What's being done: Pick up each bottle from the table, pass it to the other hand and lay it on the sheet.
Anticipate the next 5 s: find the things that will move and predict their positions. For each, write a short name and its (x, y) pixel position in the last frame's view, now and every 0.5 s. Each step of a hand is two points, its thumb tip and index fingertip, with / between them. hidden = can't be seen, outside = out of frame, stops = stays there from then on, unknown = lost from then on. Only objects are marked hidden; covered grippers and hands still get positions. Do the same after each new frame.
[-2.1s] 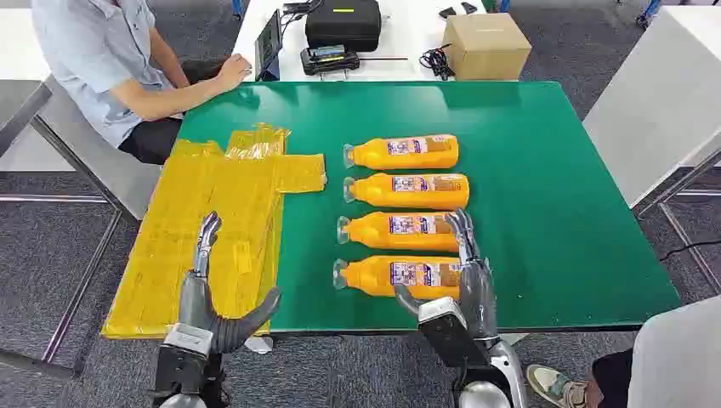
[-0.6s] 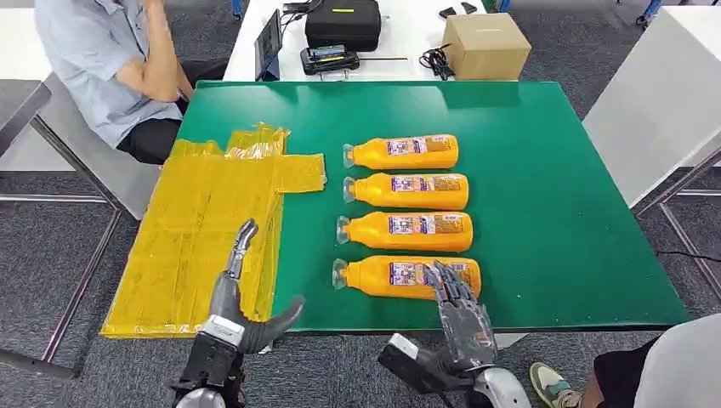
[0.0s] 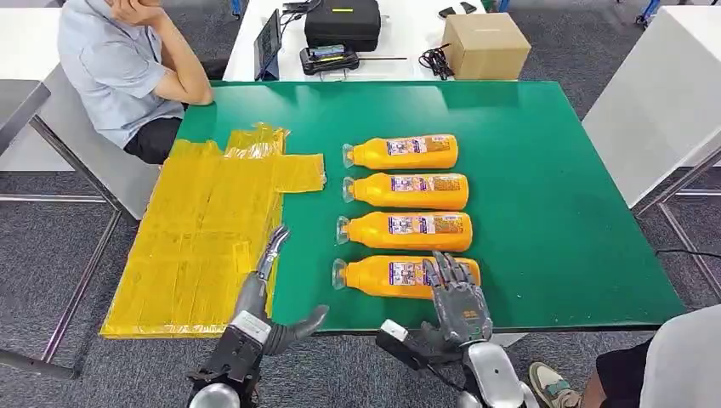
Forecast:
orange detergent bottle: (410, 276) (410, 276) (410, 276) (410, 276) (410, 275) (410, 270) (408, 270) (404, 274) (382, 270) (342, 252) (321, 254)
left robot hand: (326, 308)/(286, 228) (328, 309)/(290, 227) (327, 310)/(290, 228) (327, 310)/(291, 227) (327, 310)/(291, 227) (328, 311)/(292, 228) (329, 311)/(291, 227) (328, 303)/(287, 226) (322, 302)/(287, 237) (331, 312)/(303, 256) (339, 309)/(306, 259)
right robot hand: (424, 325)/(426, 260) (417, 323)/(416, 259) (419, 321)/(420, 258) (424, 311)/(425, 249) (424, 306)/(425, 248) (428, 298)/(433, 249) (430, 298)/(433, 252) (429, 305)/(429, 259) (393, 308)/(406, 258) (352, 295)/(369, 241) (336, 297)/(348, 242)
seated person's hand, left in image: (121, 7)/(114, 0) (128, 8)/(121, 0) (138, 7)/(130, 0) (139, 8)/(131, 0) (138, 9)/(131, 1) (142, 13)/(135, 4) (139, 16)/(132, 8) (128, 23)/(120, 16) (124, 20)/(116, 12) (122, 16)/(115, 8) (122, 14)/(115, 6)

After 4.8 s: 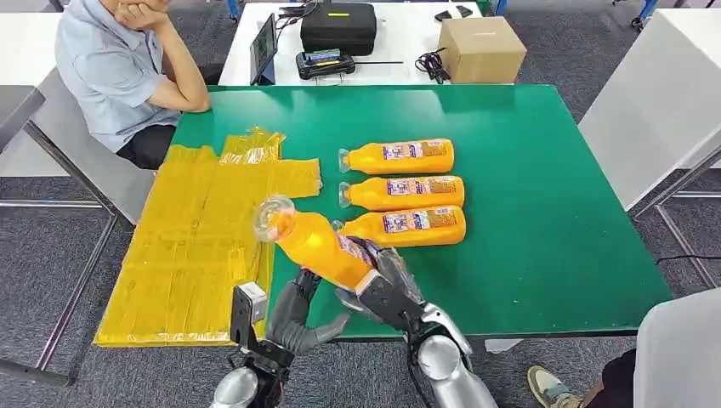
orange detergent bottle: (326, 249) (313, 261) (297, 271) (295, 272) (295, 272) (311, 273) (274, 242) (242, 251) (229, 254) (233, 236) (234, 231)
left robot hand: (347, 317)/(313, 265) (327, 296)/(295, 250) (323, 293)/(295, 234) (321, 289)/(303, 236) (321, 289)/(304, 241) (310, 298)/(313, 240) (268, 271)/(282, 214) (254, 273)/(261, 226) (250, 274)/(254, 226) (260, 255)/(257, 215) (263, 250)/(258, 212)
right robot hand: (338, 292)/(353, 238) (332, 304)/(341, 249) (322, 311)/(330, 257) (317, 314)/(323, 258) (317, 327)/(330, 254) (321, 327)/(339, 259) (322, 318)/(350, 242) (320, 313)/(342, 239) (316, 313)/(336, 240) stops
operator's hand with red bracelet: outside outside outside outside outside outside (659, 137)/(624, 148) (623, 153)/(589, 166) (606, 159)/(572, 175) (600, 172)/(568, 188) (695, 142)/(671, 153)

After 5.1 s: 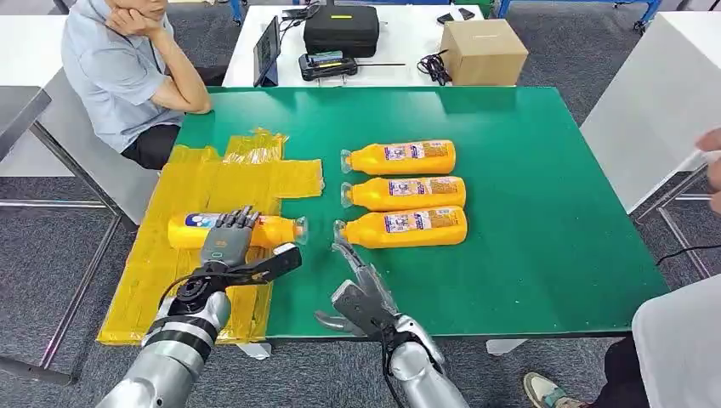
orange detergent bottle: (234, 231) (246, 244) (250, 248) (250, 247) (250, 247) (250, 247) (250, 247) (231, 141) stops
orange detergent bottle: (402, 227) (402, 227) (402, 227) (402, 227) (408, 235) (425, 281) stops
left robot hand: (263, 250)/(258, 212) (276, 265)/(277, 211) (291, 263)/(299, 200) (318, 265)/(313, 192) (303, 288)/(254, 209) (254, 286)/(187, 214) (256, 287)/(193, 215) (274, 295)/(217, 218) (279, 295)/(224, 218) (293, 300)/(244, 220) (300, 300)/(252, 221)
right robot hand: (315, 314)/(335, 242) (322, 320)/(339, 246) (326, 321)/(346, 249) (334, 313)/(362, 243) (374, 291)/(415, 222) (394, 299)/(416, 227) (412, 312)/(424, 243) (422, 312)/(428, 246) (431, 307)/(435, 240) (454, 308)/(462, 241) (460, 311)/(465, 250)
seated person's hand, left in image: (115, 18)/(108, 10) (113, 16)/(107, 7) (206, 41)/(207, 33) (313, 155)/(315, 167) (361, 231)/(358, 251) (355, 265)/(352, 289) (268, 223)/(274, 250) (243, 126)/(250, 137) (178, 57)/(187, 72) (177, 113)/(188, 121) (177, 115)/(186, 123)
seated person's hand, right in image: outside outside outside outside outside outside outside outside (180, 96)/(187, 105) (187, 91)/(193, 98) (211, 74)/(222, 71)

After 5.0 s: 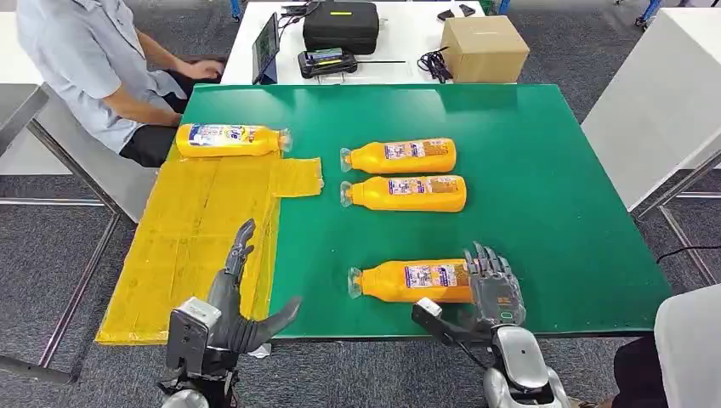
orange detergent bottle: (425, 281) (425, 281) (424, 273) (423, 266) (424, 259) (431, 254) (434, 246) (394, 241) (356, 245) (313, 254) (293, 260)
left robot hand: (300, 300)/(252, 221) (306, 300)/(264, 222) (312, 301)/(271, 222) (318, 302)/(278, 223) (324, 303)/(286, 223) (332, 304)/(297, 221) (323, 291)/(286, 221) (324, 304)/(296, 246) (335, 312)/(309, 255) (327, 291)/(297, 243) (320, 280)/(292, 235)
right robot hand: (460, 311)/(465, 250) (452, 314)/(455, 252) (451, 306)/(454, 248) (449, 298)/(454, 244) (451, 291)/(454, 241) (462, 287)/(461, 241) (443, 292)/(461, 249) (412, 293)/(422, 241) (377, 290)/(388, 238) (348, 294)/(348, 243) (332, 300)/(329, 249)
seated person's hand, left in image: (177, 115)/(186, 123) (176, 128)/(185, 134) (175, 135)/(180, 143) (174, 141)/(176, 152) (173, 149)/(172, 161) (170, 165)/(171, 174) (158, 166)/(161, 176) (135, 158)/(128, 170) (161, 106)/(160, 117) (186, 105)/(190, 115) (196, 105)/(202, 114)
seated person's hand, right in image: (211, 74)/(222, 71) (238, 38)/(238, 26) (239, 42)/(241, 31) (240, 46)/(243, 36) (241, 50)/(246, 40) (243, 54)/(248, 45) (240, 52)/(246, 43) (203, 59)/(212, 60) (132, 89)/(133, 101) (141, 112)/(149, 125) (147, 124)/(158, 140)

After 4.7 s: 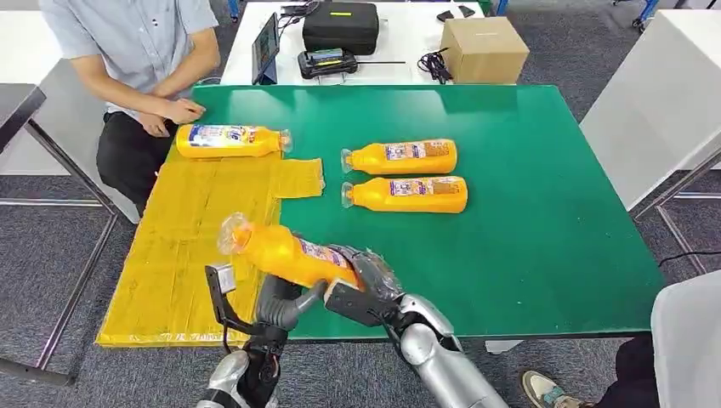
orange detergent bottle: (295, 258) (291, 261) (285, 261) (280, 256) (278, 243) (260, 240) (235, 244) (206, 253) (190, 253) (188, 248) (194, 246)
left robot hand: (324, 283)/(292, 239) (317, 277)/(292, 233) (311, 272)/(295, 233) (306, 265)/(292, 236) (308, 260)/(260, 232) (280, 262)/(259, 221) (247, 266)/(253, 218) (220, 272)/(225, 227) (208, 264)/(210, 218) (207, 256)/(210, 211) (213, 254)/(219, 215)
right robot hand: (337, 296)/(332, 246) (328, 302)/(327, 251) (319, 306)/(321, 254) (315, 320)/(321, 253) (323, 336)/(333, 269) (329, 335)/(339, 266) (330, 329)/(342, 256) (328, 320)/(342, 244) (324, 317)/(340, 236) stops
seated person's hand, left in image: (196, 105)/(202, 114) (197, 105)/(202, 114) (197, 104)/(203, 113) (206, 96)/(212, 105) (239, 85)/(247, 89) (247, 82)/(255, 86) (247, 81)/(255, 87) (247, 82)/(255, 88) (248, 84)/(256, 90) (251, 87)/(259, 93) (256, 88)/(264, 92)
seated person's hand, right in image: (144, 121)/(155, 134) (148, 126)/(159, 143) (149, 124)/(159, 144) (128, 89)/(129, 103) (117, 112)/(123, 126) (111, 123)/(119, 137) (107, 124)/(116, 138) (108, 122)/(117, 136) (107, 123)/(116, 138) (109, 126)/(118, 142) (115, 125)/(124, 141)
operator's hand with red bracelet: outside outside outside outside (719, 142)/(703, 153) (634, 156)/(607, 166) (561, 171)/(527, 181) (537, 186)/(507, 197) (543, 188)/(515, 198) (563, 183)/(536, 192) (657, 138)/(631, 145)

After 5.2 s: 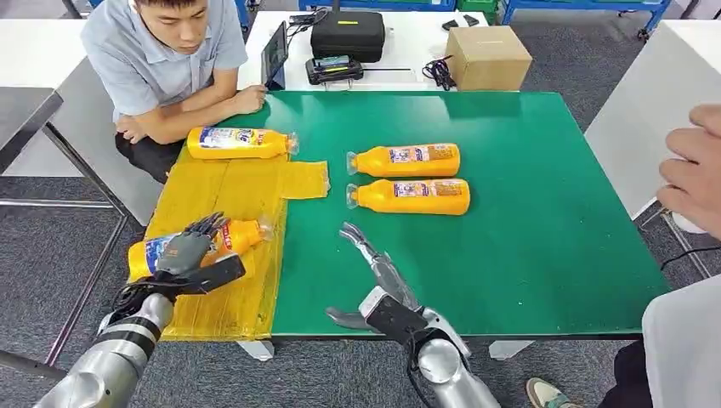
orange detergent bottle: (197, 247) (215, 254) (233, 261) (248, 267) (248, 264) (248, 261) (247, 261) (247, 261) (239, 238) (229, 209) (219, 180)
orange detergent bottle: (411, 196) (411, 195) (411, 194) (411, 193) (411, 193) (413, 199) (420, 233) (428, 266) (429, 272) stops
left robot hand: (217, 254)/(224, 216) (238, 253)/(223, 208) (258, 252)/(221, 199) (274, 252)/(216, 191) (274, 255)/(197, 186) (276, 259)/(185, 183) (284, 268)/(204, 189) (292, 277)/(223, 196) (295, 278)/(228, 197) stops
right robot hand: (328, 311)/(341, 231) (335, 303)/(355, 225) (343, 295)/(369, 218) (354, 286)/(387, 211) (379, 276)/(423, 204) (404, 268)/(458, 199) (433, 271)/(490, 208) (461, 273)/(522, 217) (465, 274)/(525, 219) (464, 275)/(522, 219) (462, 276)/(518, 219)
seated person's hand, left in image: (258, 88)/(267, 91) (257, 86)/(266, 89) (256, 84)/(265, 87) (264, 92)/(272, 97) (311, 140)/(316, 153) (350, 185)/(352, 204) (360, 217)/(362, 240) (371, 249)/(372, 276) (323, 202)/(326, 224) (261, 135)/(267, 151) (198, 68)/(207, 78)
seated person's hand, right in image: (118, 124)/(127, 140) (116, 124)/(125, 139) (113, 123)/(122, 138) (112, 123)/(120, 138) (112, 126)/(119, 142) (111, 129)/(117, 145) (110, 134)/(118, 148) (109, 138)/(119, 150) (114, 136)/(123, 149) (119, 133)/(128, 146) (125, 129)/(132, 143)

